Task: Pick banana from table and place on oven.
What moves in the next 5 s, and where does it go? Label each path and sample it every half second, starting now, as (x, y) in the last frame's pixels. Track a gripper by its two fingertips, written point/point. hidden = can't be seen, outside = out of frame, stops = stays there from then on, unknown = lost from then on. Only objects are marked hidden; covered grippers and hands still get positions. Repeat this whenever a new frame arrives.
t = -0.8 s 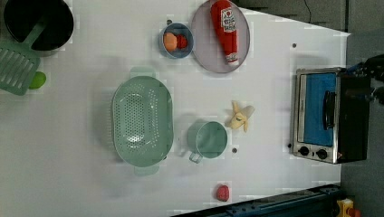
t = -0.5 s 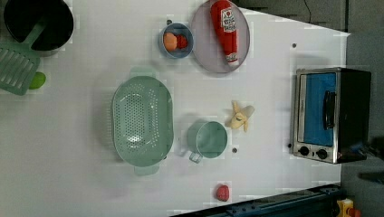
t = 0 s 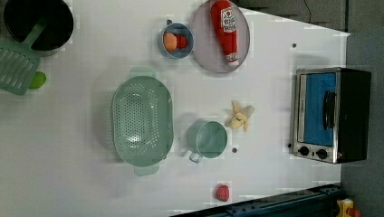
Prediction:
peeled toy banana: (241, 117) (241, 117) (241, 117) (241, 119) (242, 129) (257, 127) (275, 124) (301, 122) (346, 127) (368, 130) (370, 132)
black robot gripper: outside outside (267, 116)/(283, 136) (256, 106)/(268, 124) (241, 119)/(251, 131) (254, 118)/(264, 129) (272, 113)/(282, 124) (299, 111)/(309, 122) (345, 115)/(354, 125) (367, 117)/(377, 128) (368, 120)/(377, 130)

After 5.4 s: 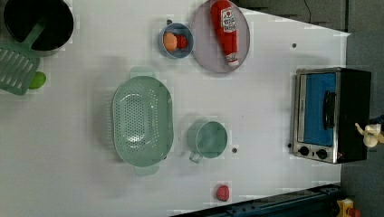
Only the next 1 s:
peeled toy banana: (371, 134) (355, 129) (351, 129)
black robot gripper: (368, 122)/(378, 132) (366, 113)/(378, 128) (368, 108)/(382, 129)

